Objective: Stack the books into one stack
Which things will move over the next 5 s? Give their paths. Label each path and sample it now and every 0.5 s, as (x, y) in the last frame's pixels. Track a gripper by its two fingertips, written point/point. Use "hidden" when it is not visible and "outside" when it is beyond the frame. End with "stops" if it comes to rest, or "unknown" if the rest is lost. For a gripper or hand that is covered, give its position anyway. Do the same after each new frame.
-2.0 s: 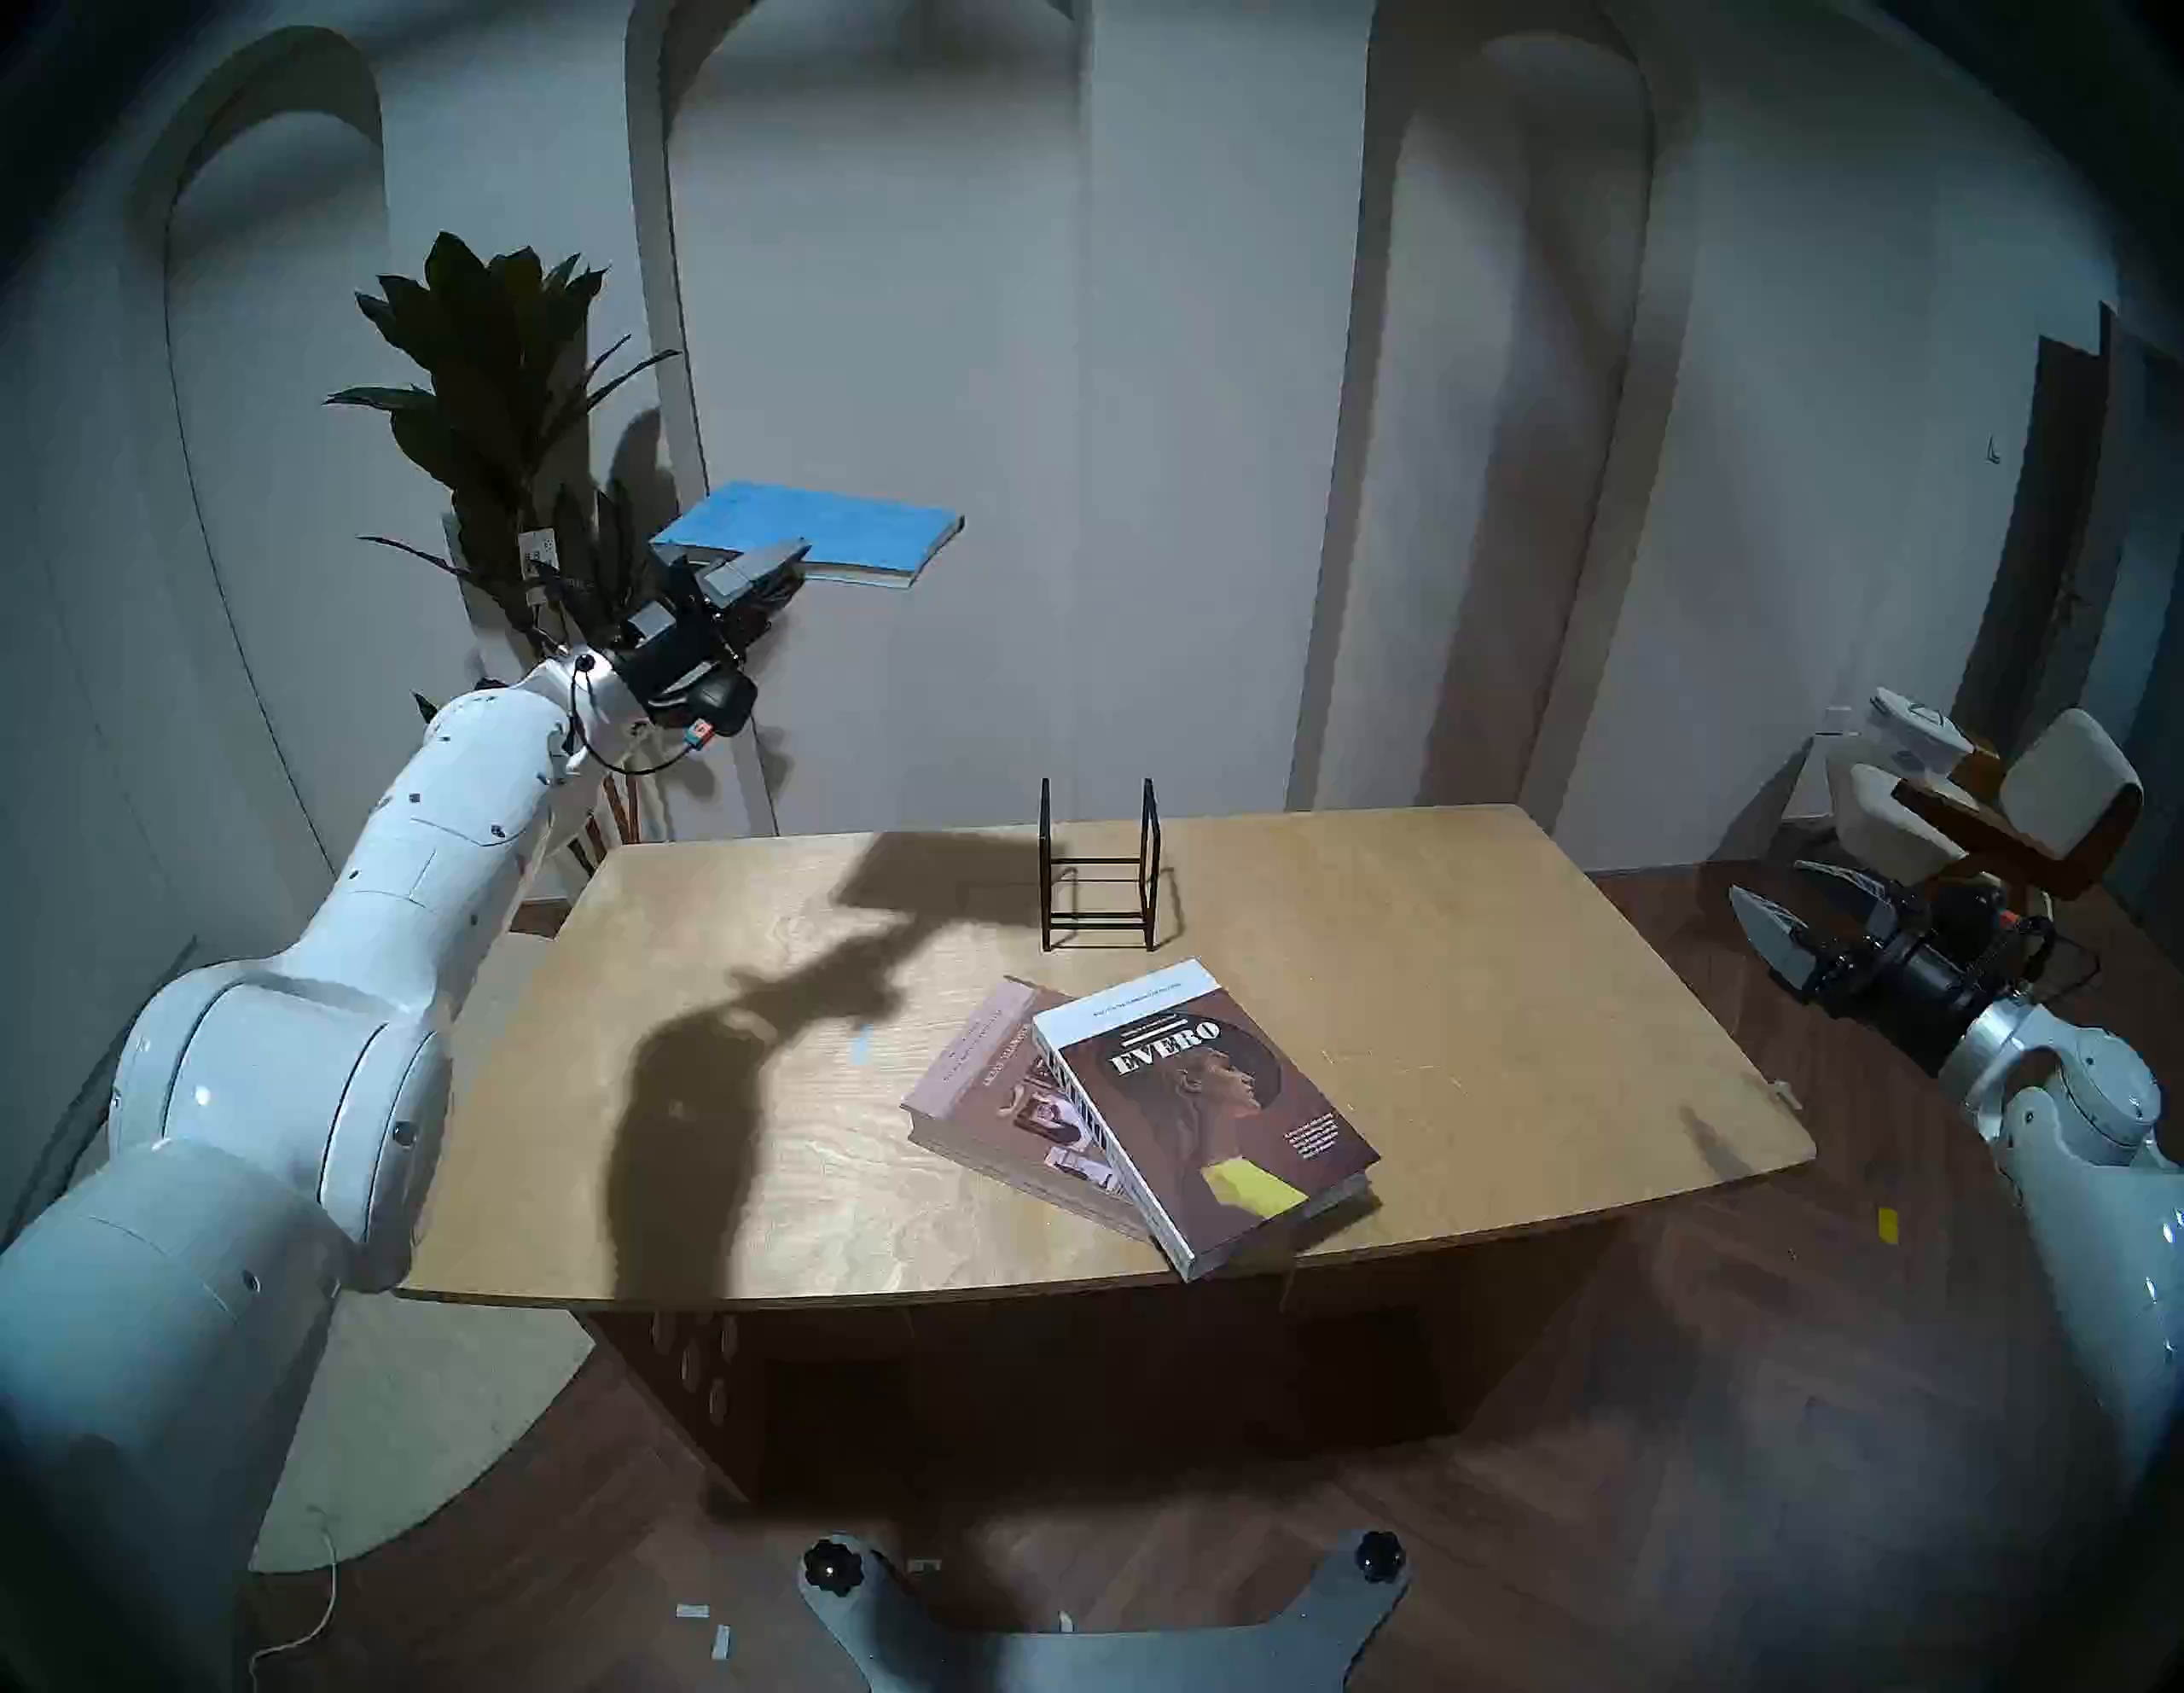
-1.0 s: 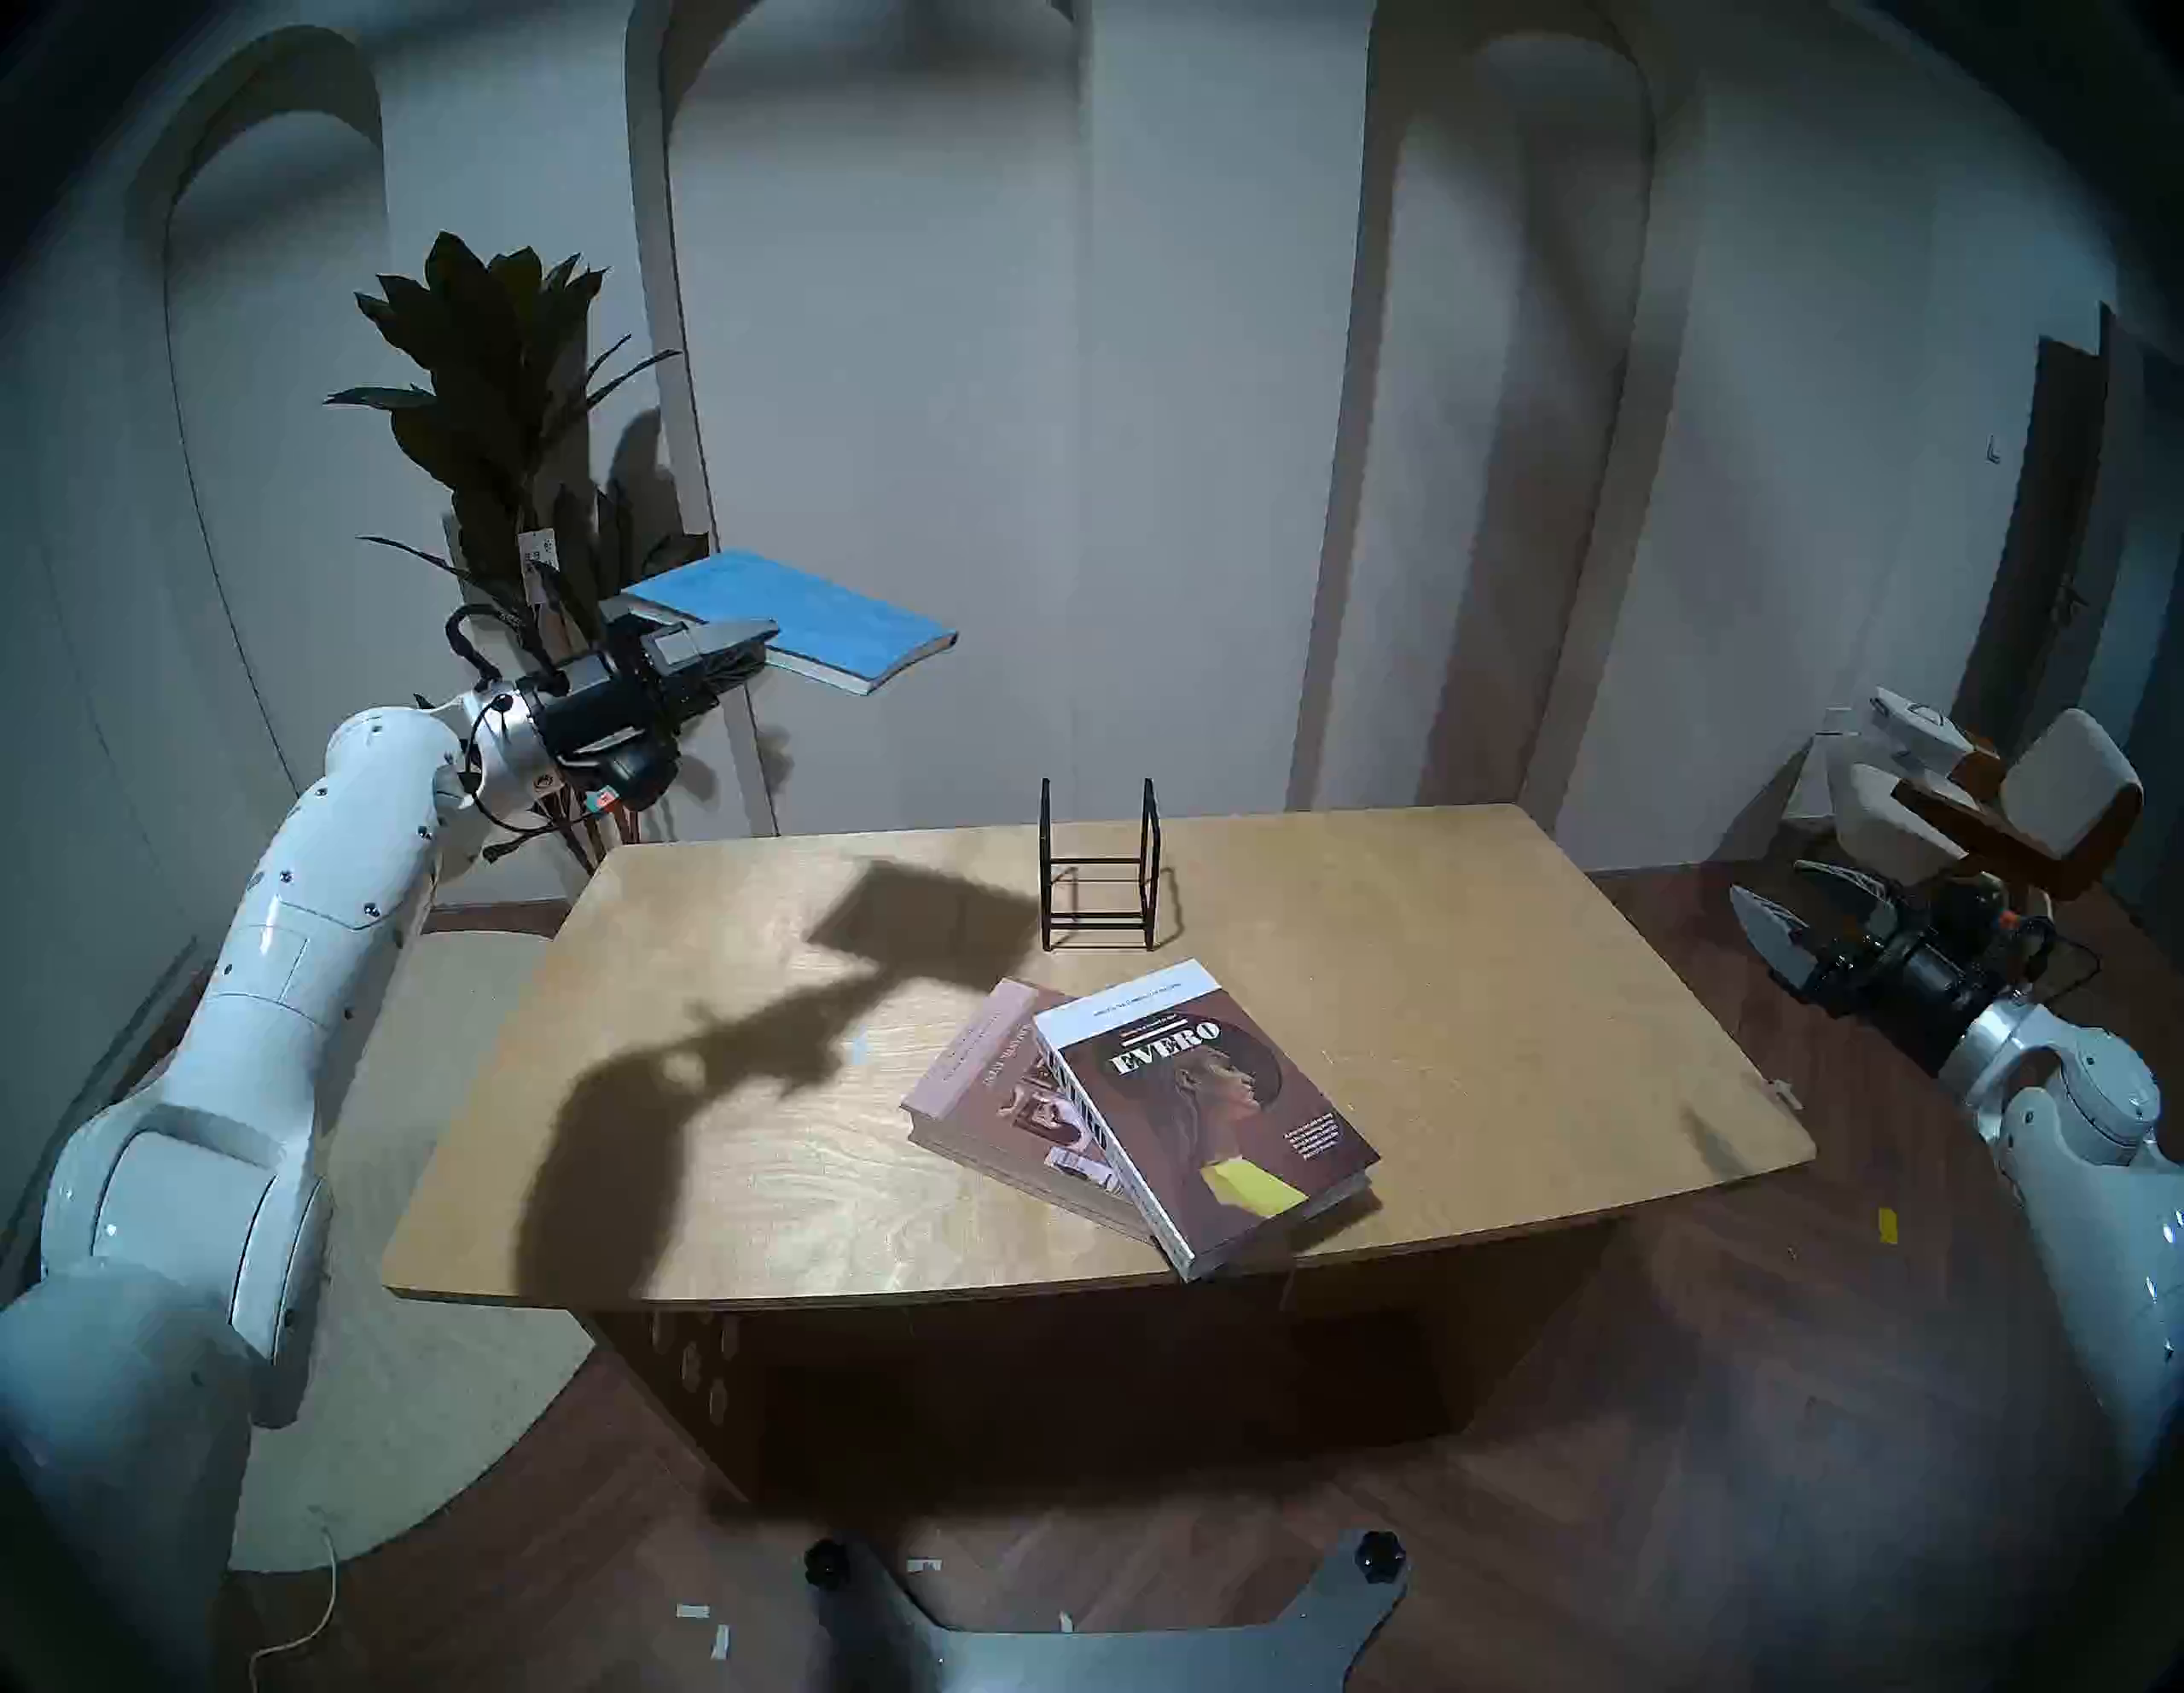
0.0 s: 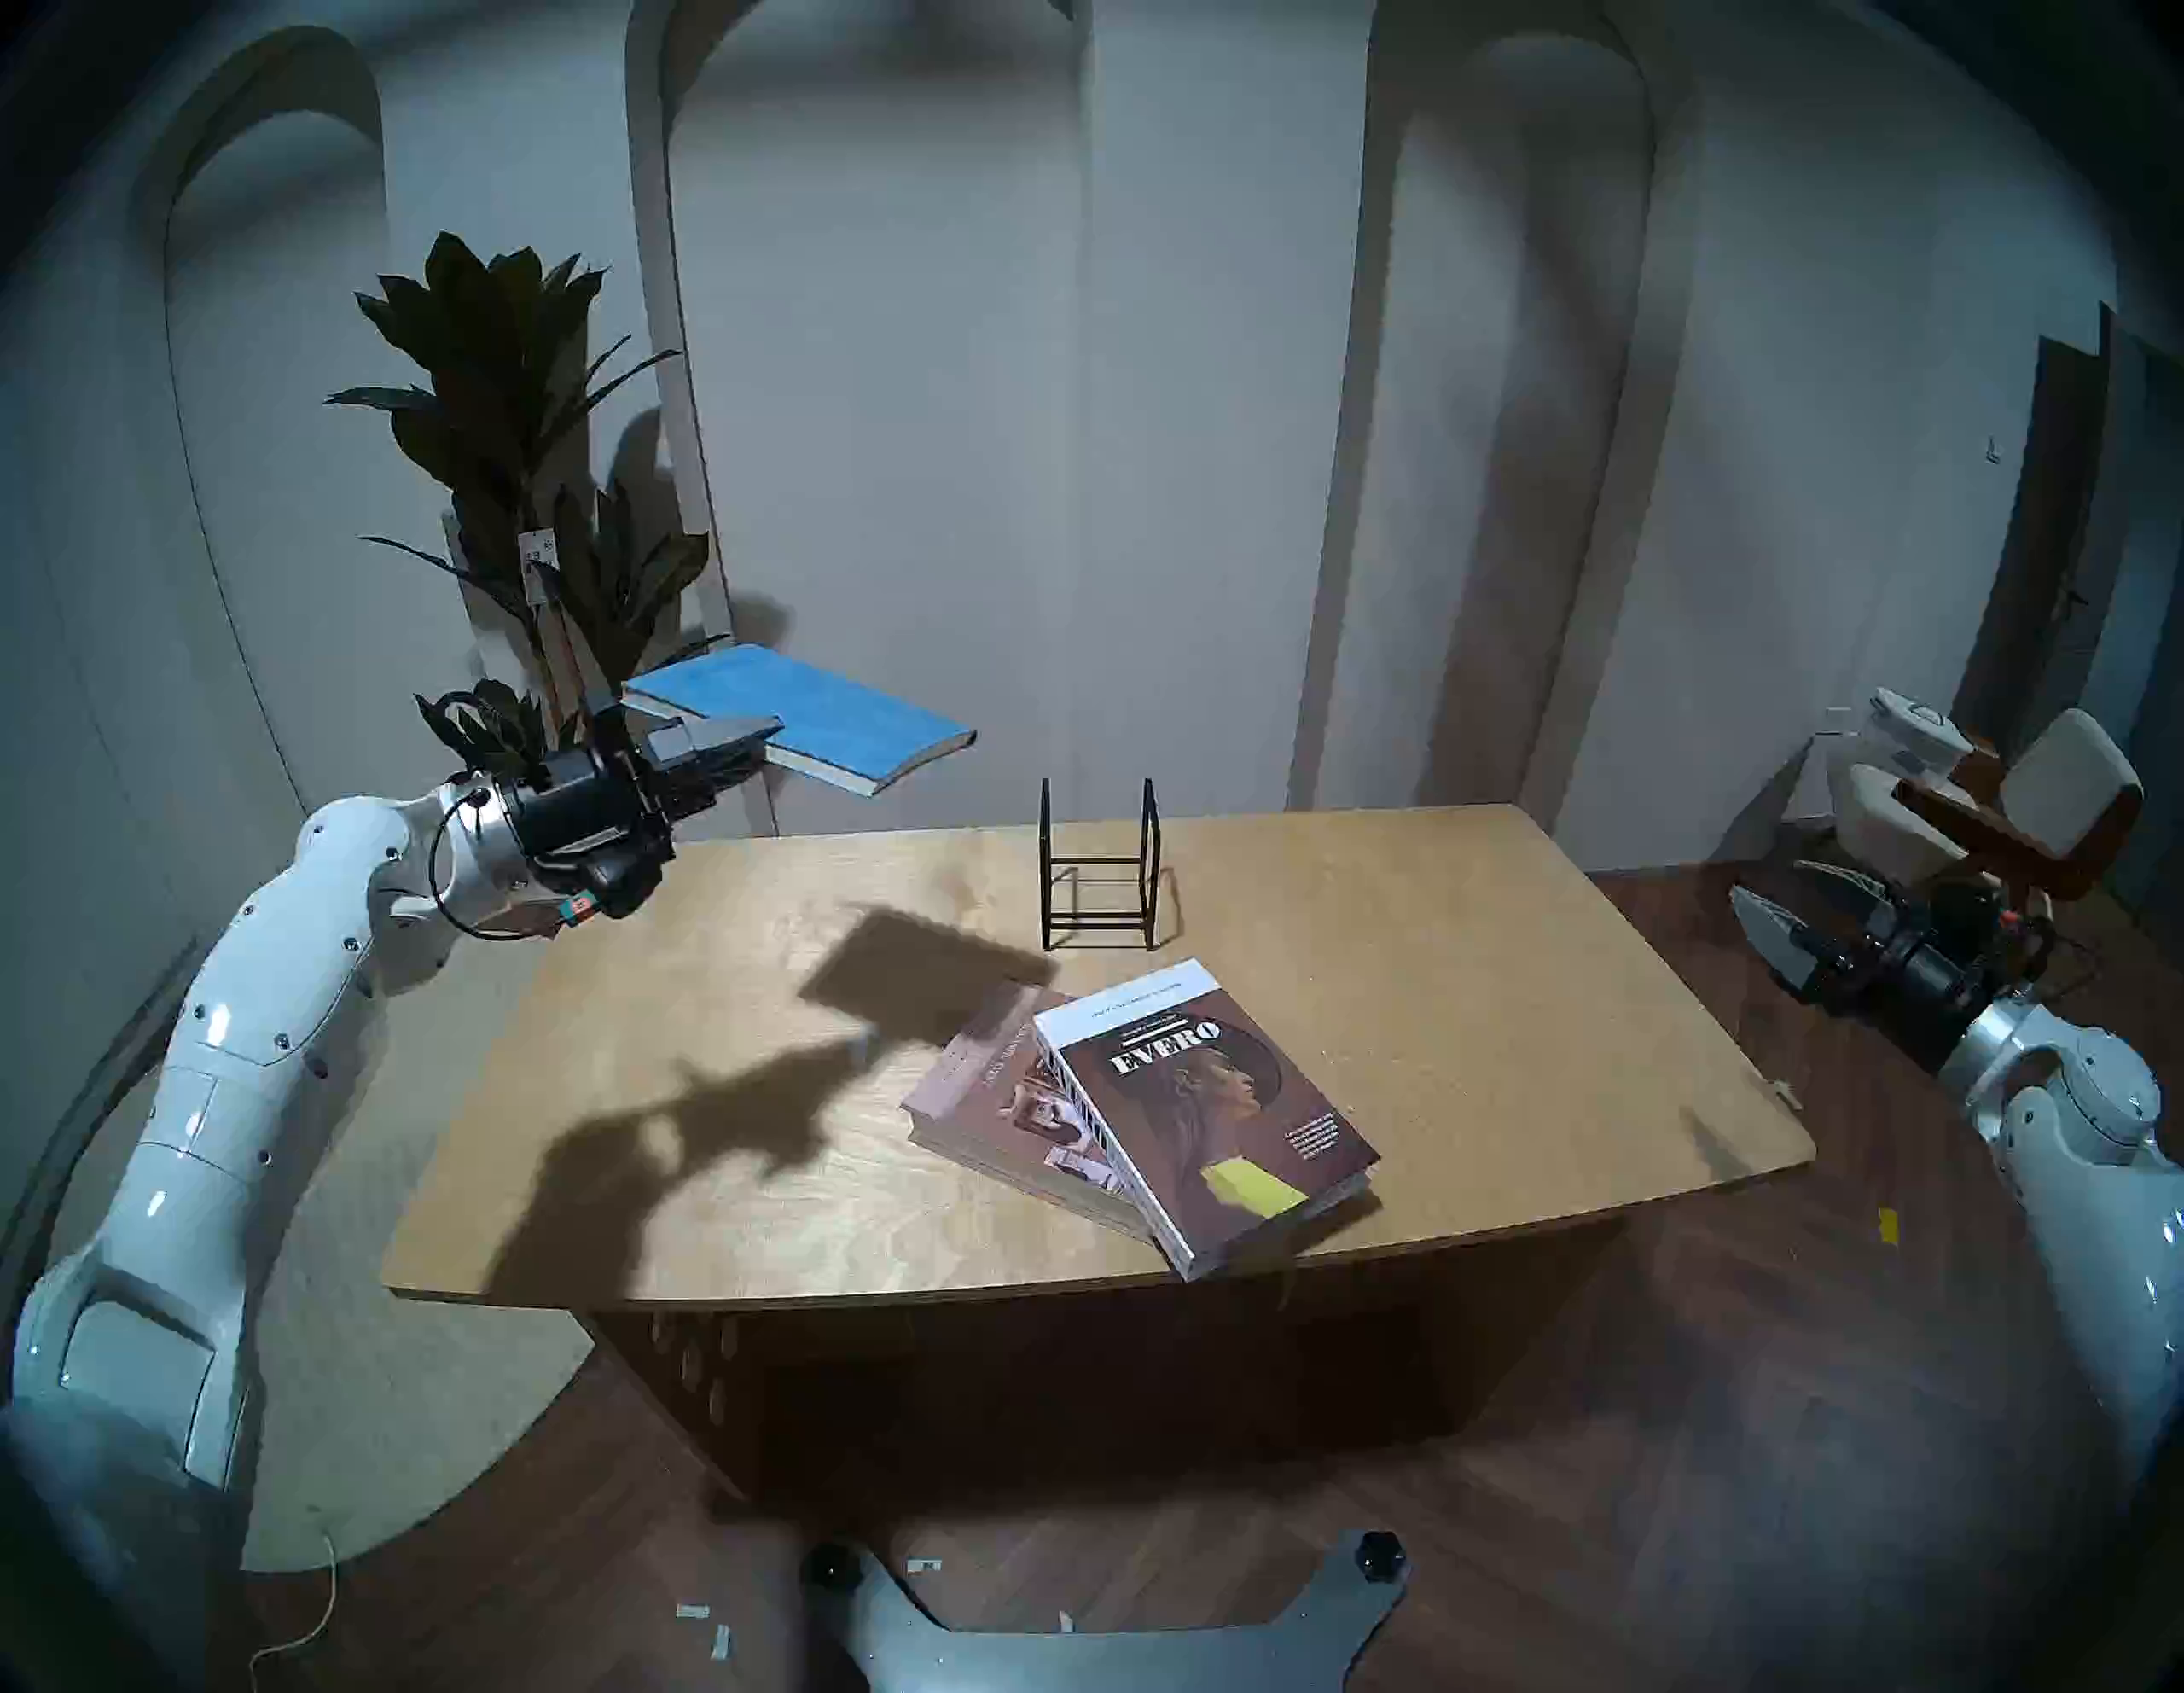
blue book: (798, 717) (837, 751) (876, 785) (915, 819) (983, 804) (1027, 842) (1035, 862) (1072, 921) (1110, 980) (1143, 1027) (1157, 1024)
robot's left gripper: (765, 732)/(765, 735) (800, 797)/(800, 800) (843, 860)/(843, 863) (867, 820)/(868, 824) (908, 799)/(910, 803) (982, 848)/(983, 852) (976, 867)/(977, 870) (996, 899)/(997, 902) (1031, 944)/(1031, 947) (1114, 1045)/(1114, 1048) (1139, 1045)/(1138, 1048)
robot's right gripper: (1778, 858)/(1717, 882) (1752, 874)/(1689, 898) (1743, 863)/(1681, 889) (1743, 844)/(1682, 871) (1742, 838)/(1682, 866) (1704, 859)/(1643, 889) (1678, 828)/(1613, 858) (1664, 815)/(1601, 843) stops

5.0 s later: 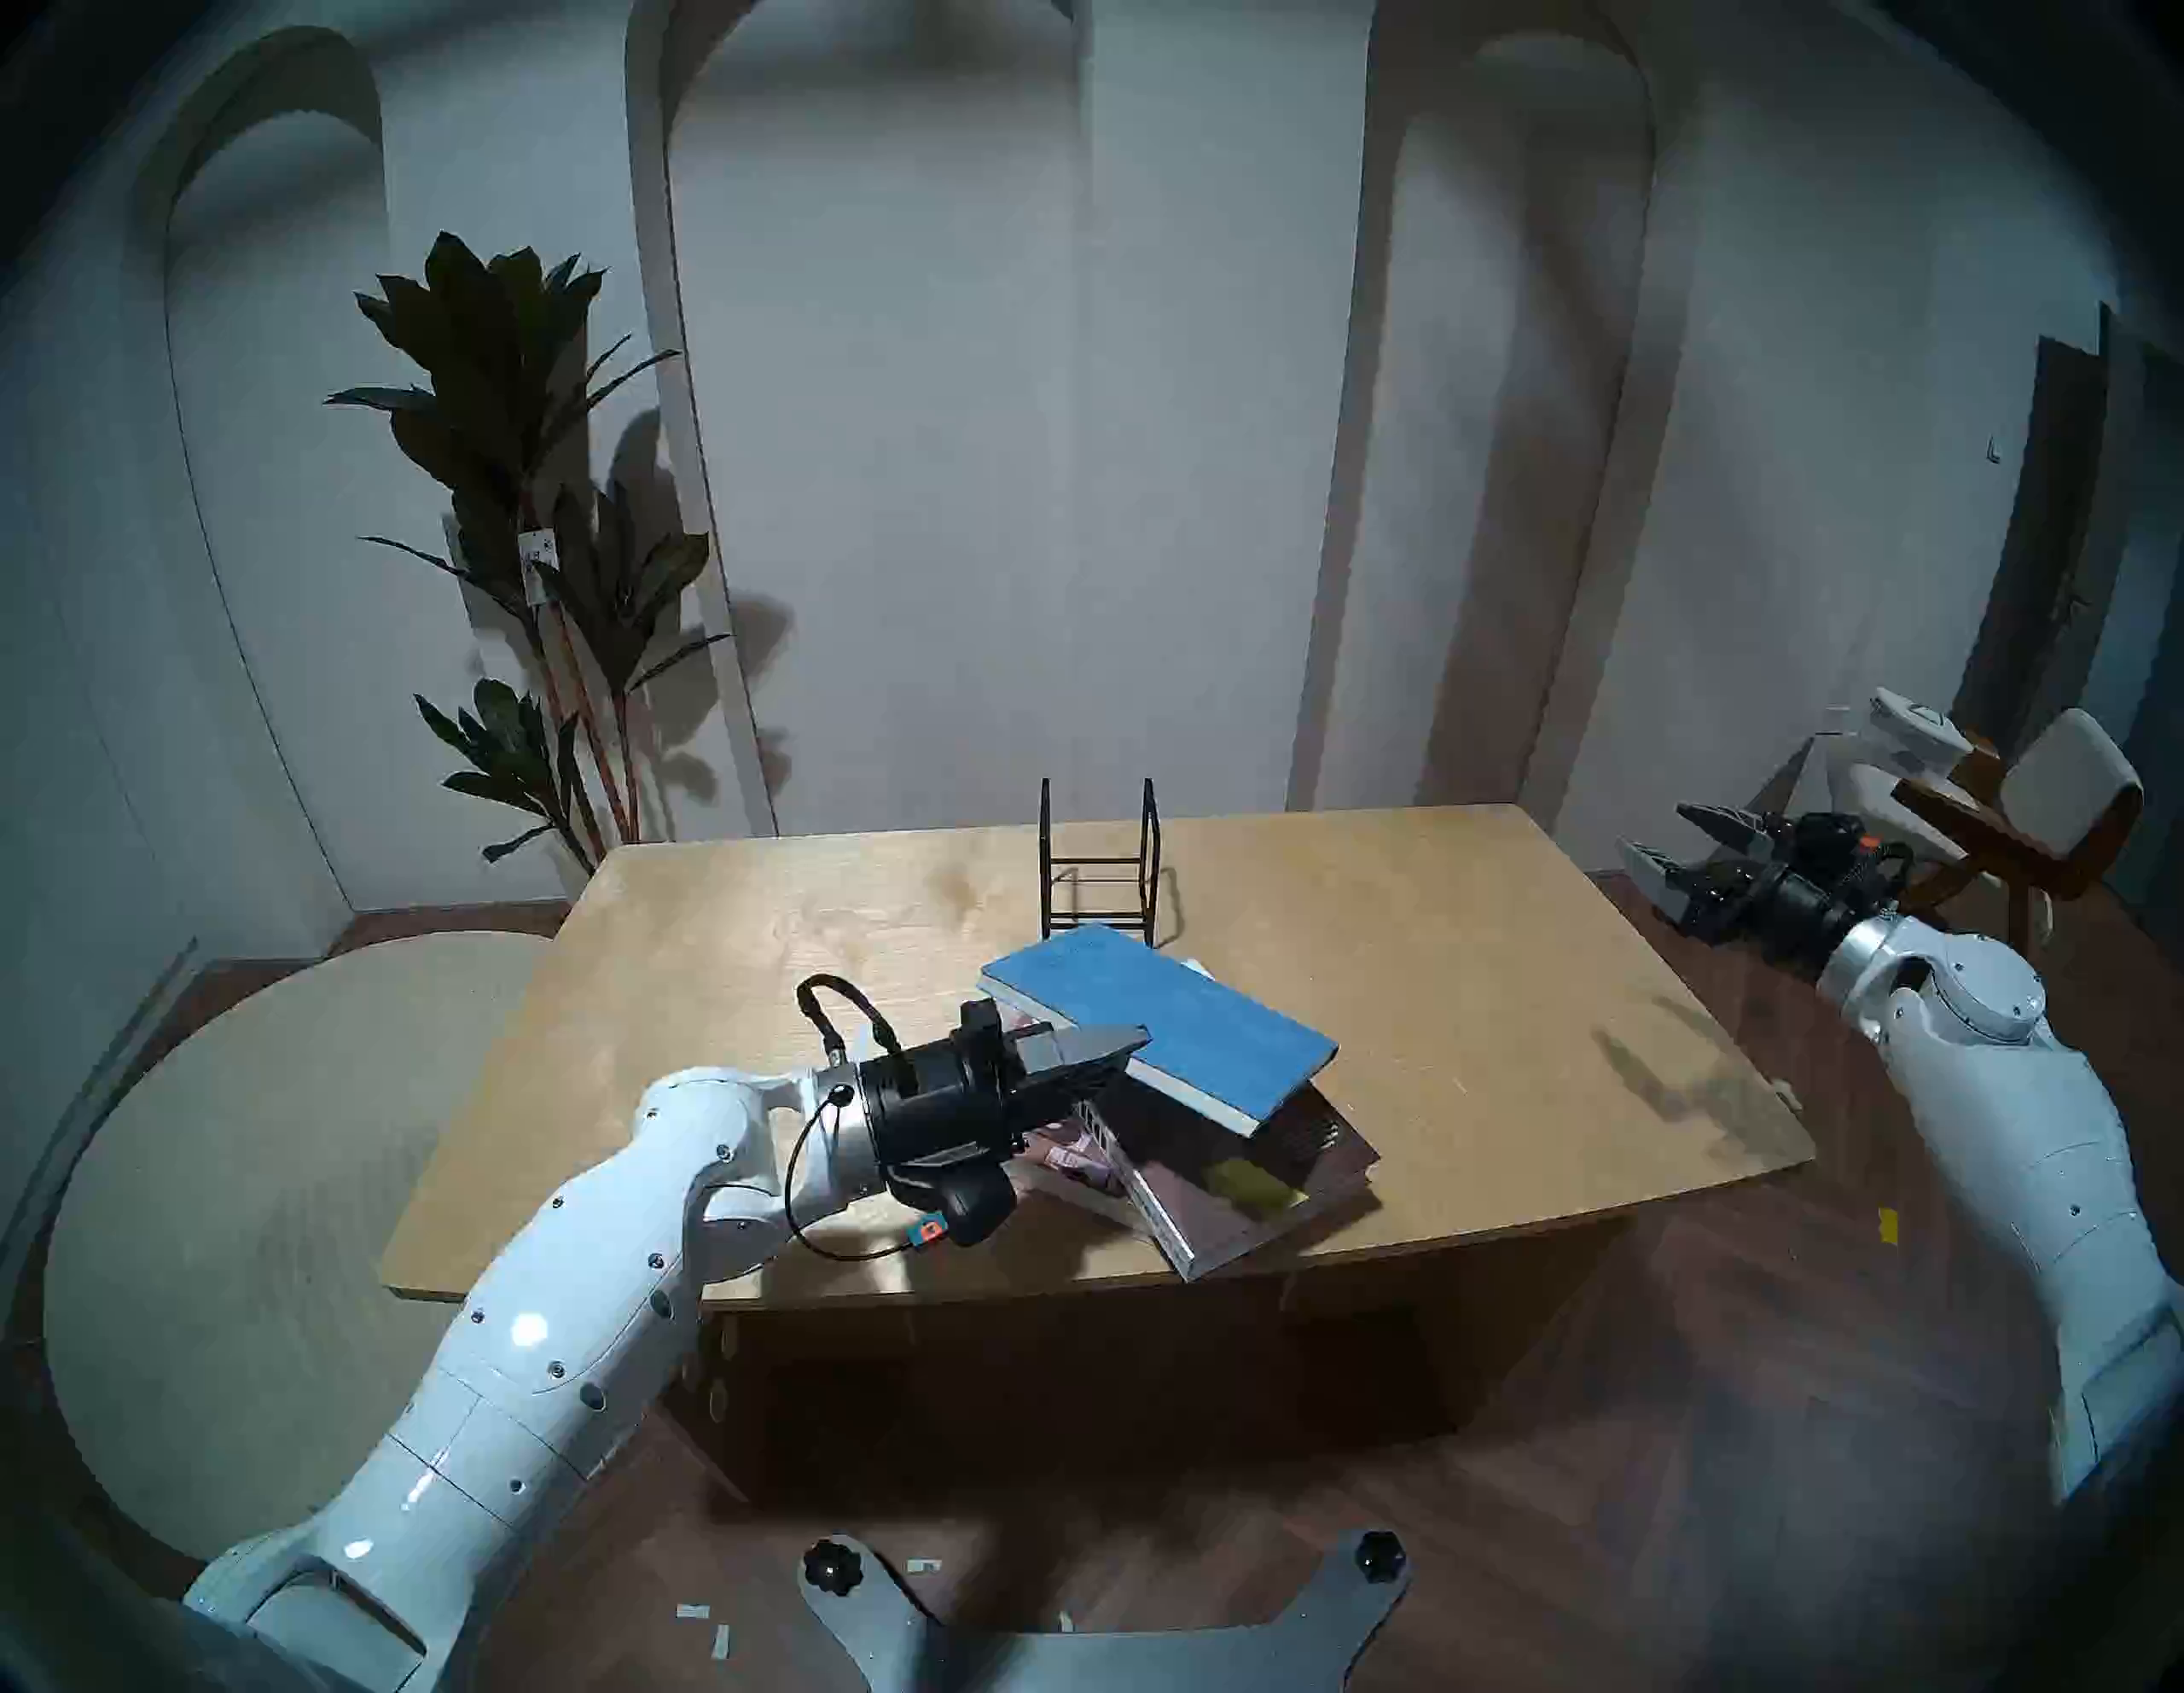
blue book: (1157, 1024) (1157, 1043) (1154, 1060) (1147, 1072) (1142, 1054) (1124, 1056) (1130, 1027) (1140, 1053) (1166, 1046) stops
robot's left gripper: (1139, 1045)/(1138, 1048) (1140, 1078)/(1139, 1080) (1149, 1090)/(1148, 1092) (1129, 1102)/(1128, 1103) (1139, 1090)/(1110, 1090) (1063, 1100)/(1034, 1071) (1054, 1089)/(1043, 1031) (1039, 1138)/(1046, 1064) (1055, 1132)/(1066, 1049) (982, 1046)/(979, 972) (945, 813)/(911, 779)

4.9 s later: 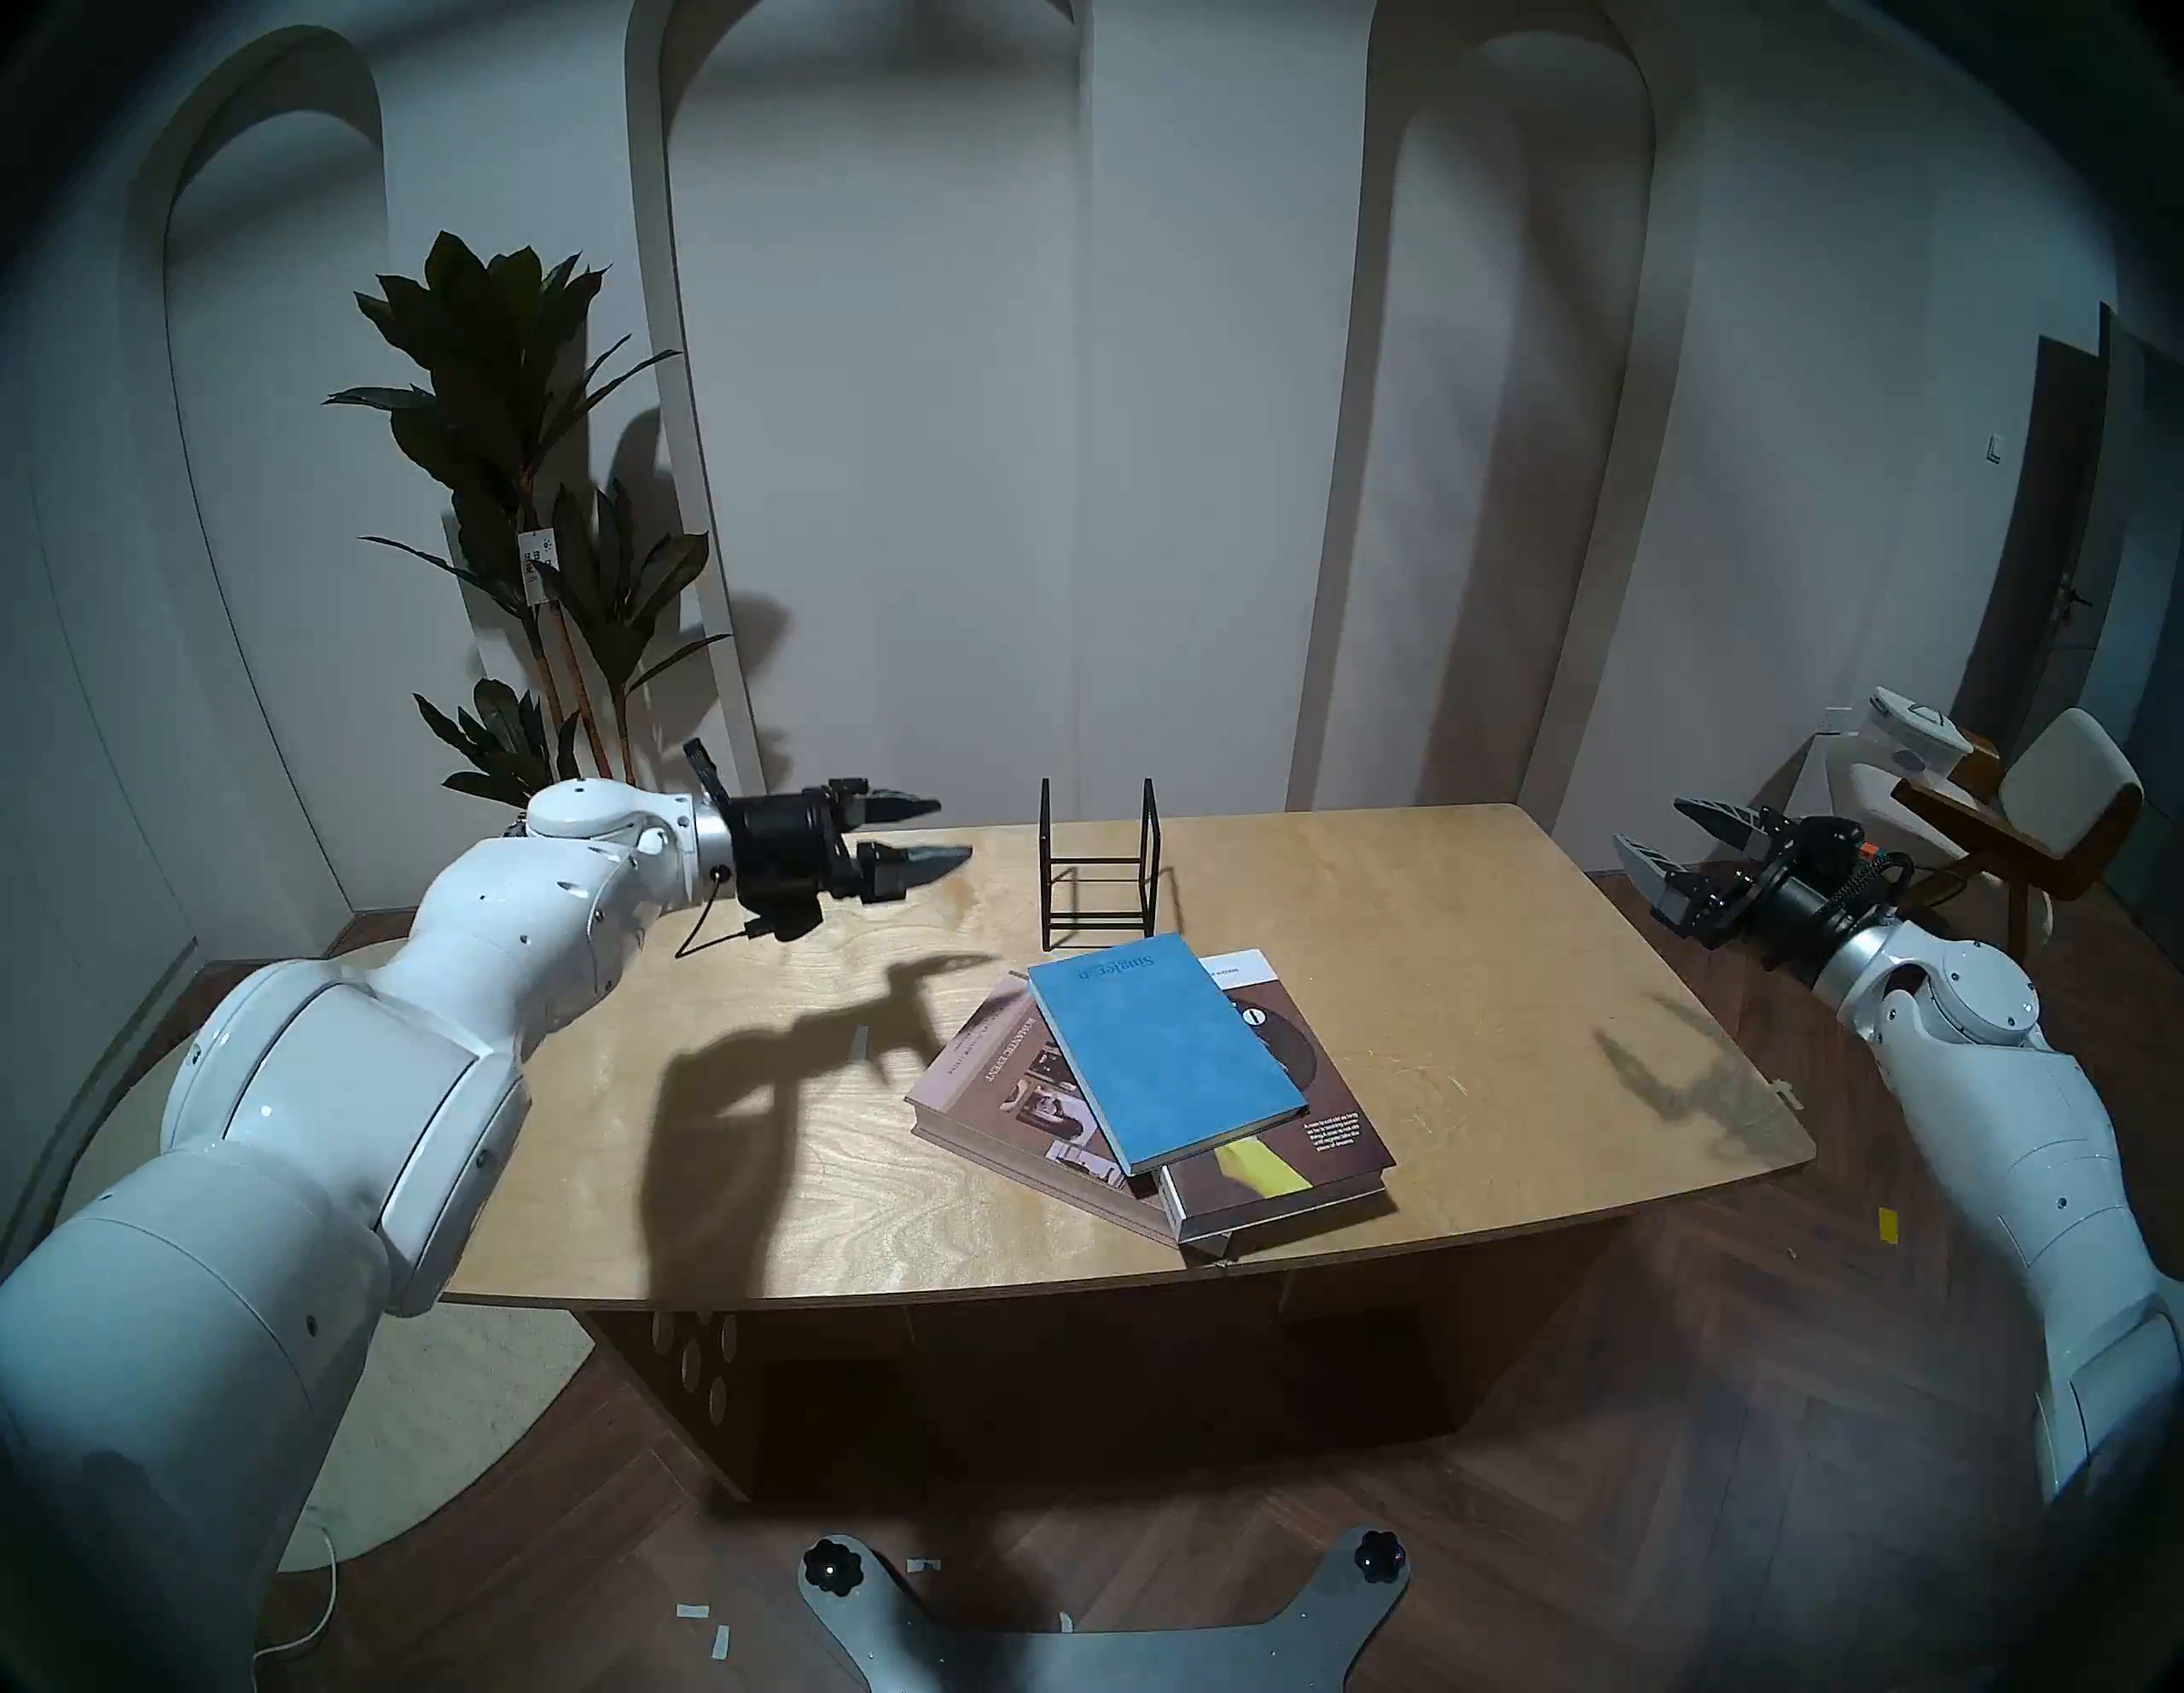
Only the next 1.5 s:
robot's left gripper: (958, 880)/(931, 831) (844, 648)/(810, 668) (799, 636)/(759, 669) (755, 615)/(709, 653)

